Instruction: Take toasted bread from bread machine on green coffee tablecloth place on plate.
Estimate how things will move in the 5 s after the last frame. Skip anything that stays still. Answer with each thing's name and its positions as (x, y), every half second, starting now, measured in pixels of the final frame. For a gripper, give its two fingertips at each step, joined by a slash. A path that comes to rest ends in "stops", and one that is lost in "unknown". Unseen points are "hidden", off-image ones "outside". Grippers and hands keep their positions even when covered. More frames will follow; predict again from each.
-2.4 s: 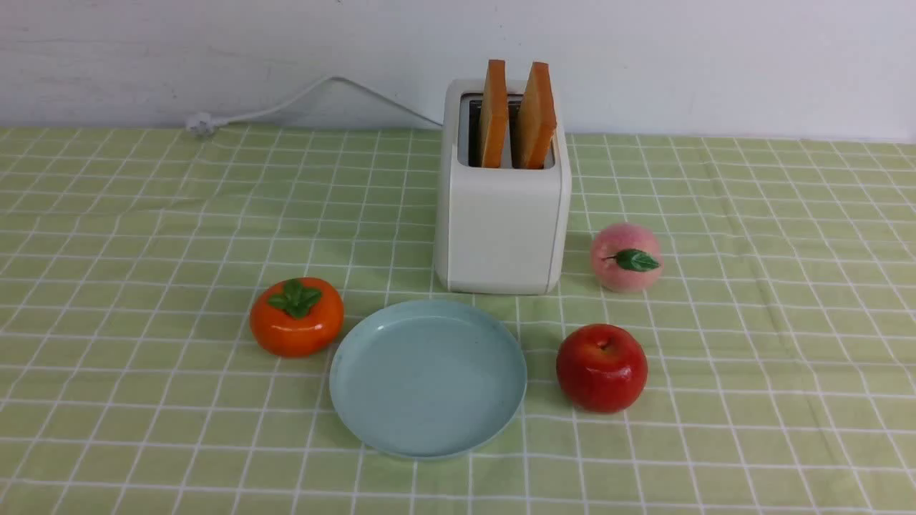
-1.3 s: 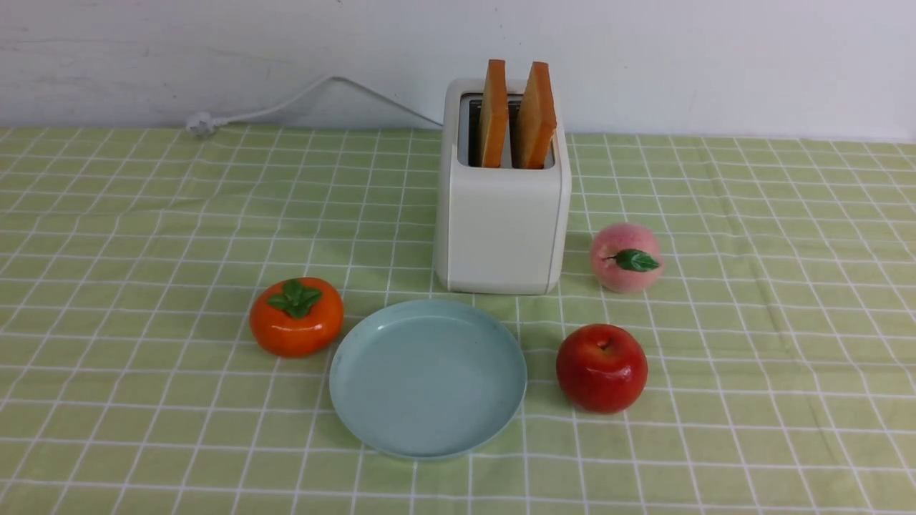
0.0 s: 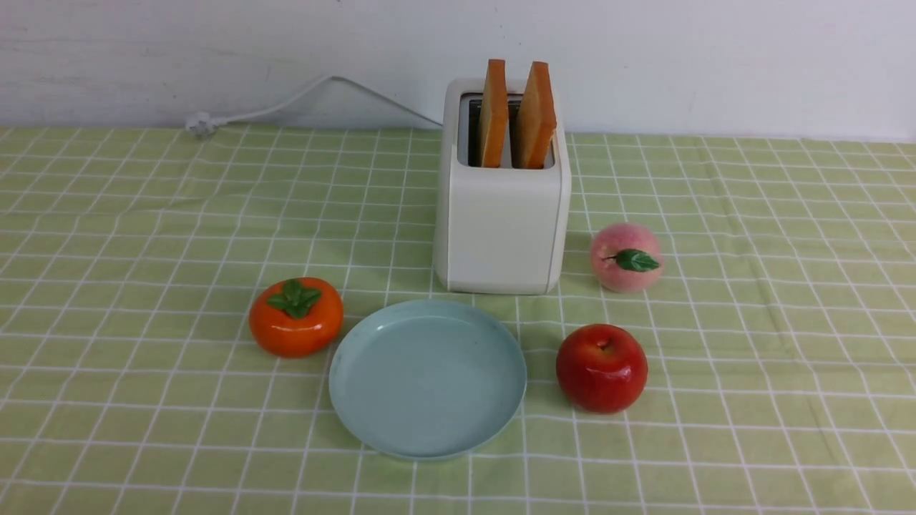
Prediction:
slice of toast: (494, 120) (494, 120) (494, 120) (494, 120) (494, 120) (494, 120) (496, 120) (489, 88) (448, 47) (406, 102) (406, 181)
robot's left gripper: outside outside (194, 171)/(194, 171) (437, 139)/(437, 139) (483, 135)/(523, 141) (485, 112)/(528, 117) (499, 112)/(510, 113) (496, 50)/(506, 50) outside (385, 100)/(398, 102) (420, 312)/(429, 318)
robot's right gripper: outside outside outside (887, 317)/(890, 316) outside outside outside outside outside outside outside

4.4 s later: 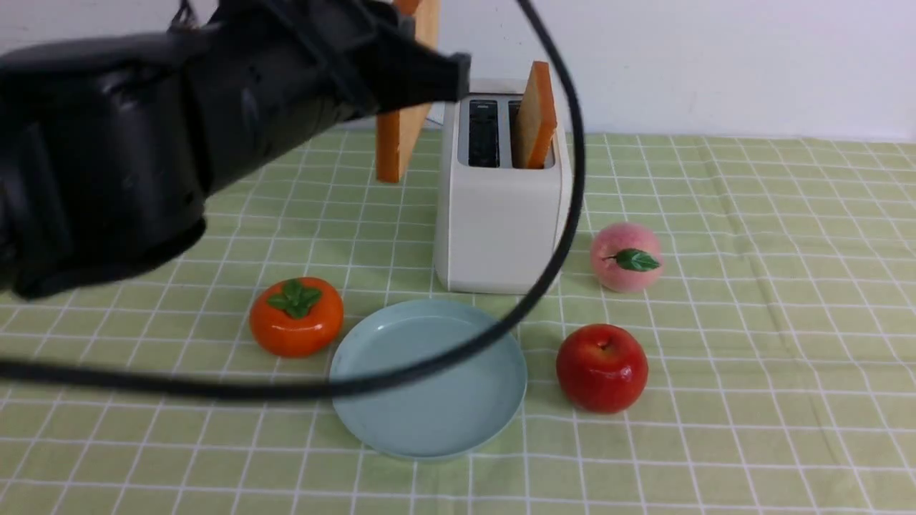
slice of toast: (406, 86) (406, 166) (406, 245) (408, 313) (418, 332) (445, 360) stops
robot's left gripper: (394, 38)/(406, 40) (422, 302)/(432, 307) (417, 297)/(425, 303) (420, 286)/(427, 292) (433, 310)/(458, 326) (429, 219)/(502, 243) (257, 205)/(257, 205) (18, 408)/(18, 408) (6, 414)/(6, 414) stops
robot's right gripper: outside outside outside outside outside outside outside (696, 213)/(699, 212) (554, 127)/(581, 121) (518, 119)/(570, 115) (535, 121)/(548, 120)

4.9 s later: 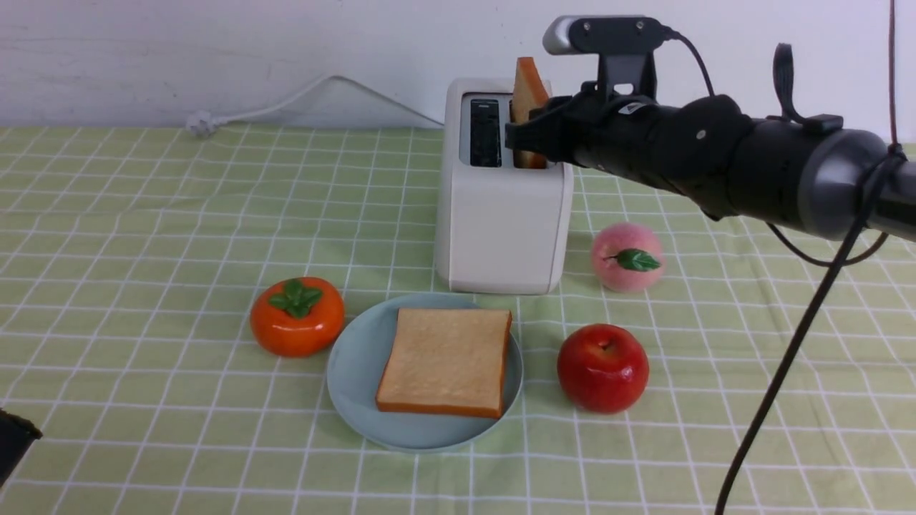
slice of toast: (530, 117) (517, 78) (497, 131) (468, 279) (461, 294) (455, 310) (426, 361) (422, 369) stops
robot's right gripper: (535, 122)/(548, 121) (554, 45)/(569, 44) (531, 164)/(544, 157) (478, 272)/(488, 259) (474, 287)/(483, 274) (442, 324)/(472, 280) (431, 313)/(474, 256) (627, 327)/(630, 323) (816, 462)/(819, 459) (842, 499)/(846, 494) outside

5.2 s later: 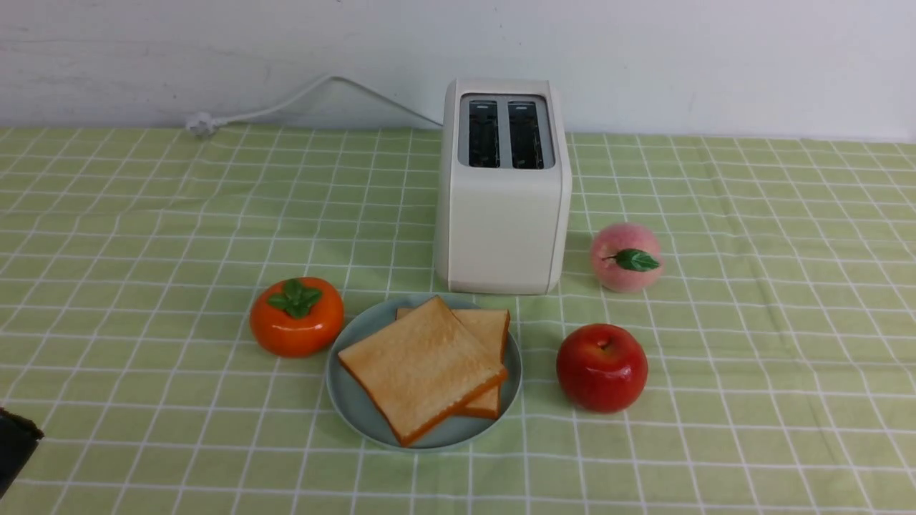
robot's left gripper: (10, 414)/(16, 421) (9, 413)/(16, 421) (8, 413)/(17, 422) (2, 407)/(13, 417) outside outside outside outside stops

